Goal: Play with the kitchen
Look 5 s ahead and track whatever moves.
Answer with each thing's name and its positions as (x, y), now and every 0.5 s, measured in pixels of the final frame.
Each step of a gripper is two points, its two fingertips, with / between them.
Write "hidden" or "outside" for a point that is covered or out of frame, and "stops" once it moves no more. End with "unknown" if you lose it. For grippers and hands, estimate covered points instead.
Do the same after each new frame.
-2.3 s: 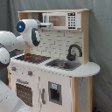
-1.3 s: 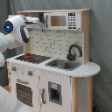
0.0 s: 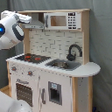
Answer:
gripper: (17, 12)/(27, 15) (15, 12)/(25, 15) (14, 12)/(24, 16) (14, 12)/(24, 16) (13, 11)/(23, 16) (13, 12)/(22, 17) (12, 12)/(21, 18) (12, 12)/(20, 18) (13, 11)/(20, 18) (15, 12)/(22, 20) (19, 12)/(25, 22)

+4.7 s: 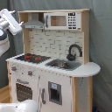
gripper: (16, 12)/(22, 20) (22, 13)/(27, 22) (29, 13)/(33, 23) (32, 14)/(37, 24) (35, 14)/(39, 24) (37, 15)/(40, 25) (40, 16)/(43, 26) (42, 22)/(42, 22) (44, 22)/(44, 22) (48, 19)/(48, 19) (48, 21)/(48, 21)

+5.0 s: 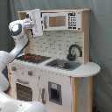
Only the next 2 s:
gripper: (48, 21)/(48, 21) (47, 23)/(47, 23) (48, 23)/(48, 23) (48, 24)/(48, 24) (49, 25)/(49, 25)

